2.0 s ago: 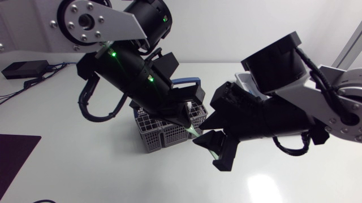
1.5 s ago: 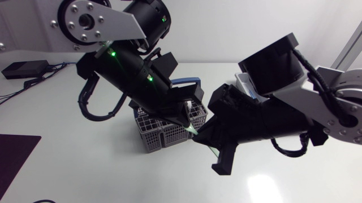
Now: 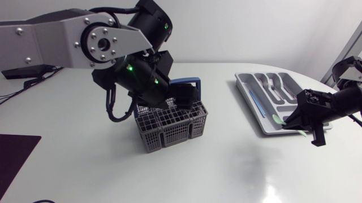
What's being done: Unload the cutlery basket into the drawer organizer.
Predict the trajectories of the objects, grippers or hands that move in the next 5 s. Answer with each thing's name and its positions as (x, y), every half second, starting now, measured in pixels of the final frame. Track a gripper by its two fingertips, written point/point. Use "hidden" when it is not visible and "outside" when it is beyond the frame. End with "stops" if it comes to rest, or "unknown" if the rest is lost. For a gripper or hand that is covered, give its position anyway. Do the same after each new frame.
pale green spoon: (288, 125) (301, 121) (305, 121) stops
robot's left gripper: (167, 111)/(193, 114) (160, 115)/(185, 120) (154, 119)/(179, 126) (148, 119)/(173, 128) (145, 122)/(169, 131) (140, 125)/(165, 135) (137, 125)/(161, 137) (136, 127)/(160, 140) stops
robot's right gripper: (281, 130)/(281, 129) (300, 124)/(300, 123) (304, 125)/(303, 120) (292, 114)/(290, 99) (240, 112)/(244, 94) (204, 107)/(215, 92) (185, 111)/(203, 104) (175, 103)/(201, 108) (177, 100)/(196, 106) (179, 109)/(190, 112) (183, 108)/(187, 109)

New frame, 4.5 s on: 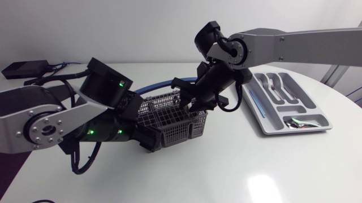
small metal spoon: (191, 118) (189, 118) (189, 118) (189, 112) (204, 99) (224, 92) (269, 107) (300, 113) (300, 116) (301, 121) (302, 122)
robot's left gripper: (137, 129)/(161, 141) (137, 129)/(161, 141) (137, 130)/(161, 142) (137, 130)/(160, 143) (137, 130)/(160, 143) (143, 126)/(168, 139) (163, 117)/(188, 130) (173, 109)/(199, 119) (177, 106)/(203, 116) (180, 106)/(206, 115) (181, 104)/(205, 110)
robot's right gripper: (179, 109)/(190, 112) (183, 108)/(187, 109) (185, 110)/(185, 110) (184, 103)/(184, 103) (191, 85)/(191, 85) (235, 78)/(235, 78) (275, 100)/(275, 100) (306, 107)/(306, 107) (313, 108)/(313, 108) (299, 121)/(313, 118) (286, 113)/(310, 113)

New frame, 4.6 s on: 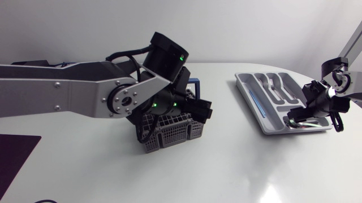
white plastic spoon: hidden hidden (188, 112) (188, 112) (188, 112) (188, 112) (187, 112) (185, 111) (185, 102) (184, 98) (186, 98)
robot's left gripper: (180, 107)/(206, 115) (178, 104)/(202, 110) (181, 104)/(199, 108) (183, 104)/(195, 106) (183, 106)/(192, 107) (187, 107)/(190, 107) (189, 107)/(189, 107) (185, 102)/(186, 102) (186, 93)/(186, 93) (183, 90)/(183, 90) (182, 86)/(182, 86)
robot's right gripper: (295, 122)/(313, 118) (287, 110)/(311, 110) (281, 107)/(306, 110) (280, 108)/(304, 110) (277, 108)/(301, 111) (277, 110)/(301, 112) (276, 111)/(300, 114) (275, 112)/(299, 115) (274, 112)/(298, 114) (269, 104)/(292, 106) (258, 102)/(280, 100)

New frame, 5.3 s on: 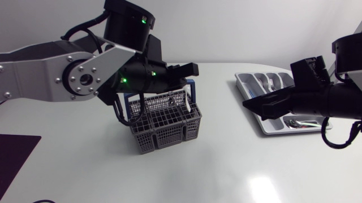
white plastic spoon: (187, 98) (200, 116) (204, 135) (207, 160) (206, 163) (206, 164) (212, 160) (230, 147) (271, 122) (298, 118) (304, 122)
robot's left gripper: (186, 86)/(187, 86) (199, 103)/(200, 102) (207, 128)/(207, 129) (210, 157)/(211, 158) (209, 158)/(210, 160) (208, 160)/(209, 161) (197, 135)/(219, 152) (167, 109)/(193, 118) (153, 108)/(180, 116) (138, 116)/(164, 125) (127, 118)/(154, 127)
robot's right gripper: (242, 104)/(263, 98) (221, 130)/(237, 113) (213, 164)/(218, 135) (206, 183)/(204, 153) (203, 177)/(202, 164) (202, 171)/(202, 170) (203, 175)/(203, 175) (226, 152)/(226, 152) (269, 122)/(269, 122) (300, 119)/(300, 119) (307, 116)/(307, 116)

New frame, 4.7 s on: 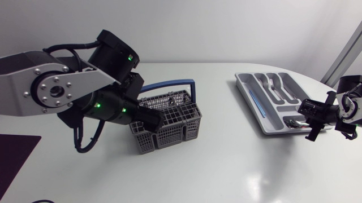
grey cutlery basket with blue handle: (165, 118) (165, 118) (165, 118) (165, 118) (165, 118) (165, 117) (165, 113) (167, 112) (168, 111) (166, 112) (168, 114)
robot's left gripper: (134, 118)/(160, 127) (122, 124)/(149, 134) (113, 129)/(140, 138) (105, 137)/(132, 146) (93, 136)/(121, 141) (103, 135)/(128, 139) (109, 124)/(132, 126) (106, 119)/(129, 121) stops
robot's right gripper: (305, 119)/(305, 119) (308, 118)/(308, 118) (305, 126)/(314, 109) (280, 119)/(295, 99) (243, 123)/(261, 105) (215, 120)/(232, 106) (197, 121)/(214, 107) (207, 111)/(225, 99) (208, 106)/(218, 101) (199, 113)/(205, 109) (200, 125)/(206, 121)

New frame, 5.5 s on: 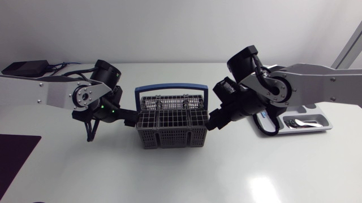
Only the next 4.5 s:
robot's left gripper: (113, 121)/(136, 126) (113, 121)/(136, 125) (112, 122)/(134, 126) (101, 118)/(126, 123) (82, 118)/(109, 125) (68, 124)/(97, 133) (52, 130)/(83, 140) (41, 136)/(75, 144) (44, 130)/(78, 134) (48, 127)/(79, 129)
robot's right gripper: (206, 123)/(212, 119) (206, 124)/(213, 119) (208, 123)/(217, 117) (219, 118)/(240, 107) (246, 109)/(272, 97) (270, 109)/(300, 99) (284, 113)/(318, 105) (287, 120)/(322, 115) (285, 125)/(318, 124) (285, 126)/(317, 126)

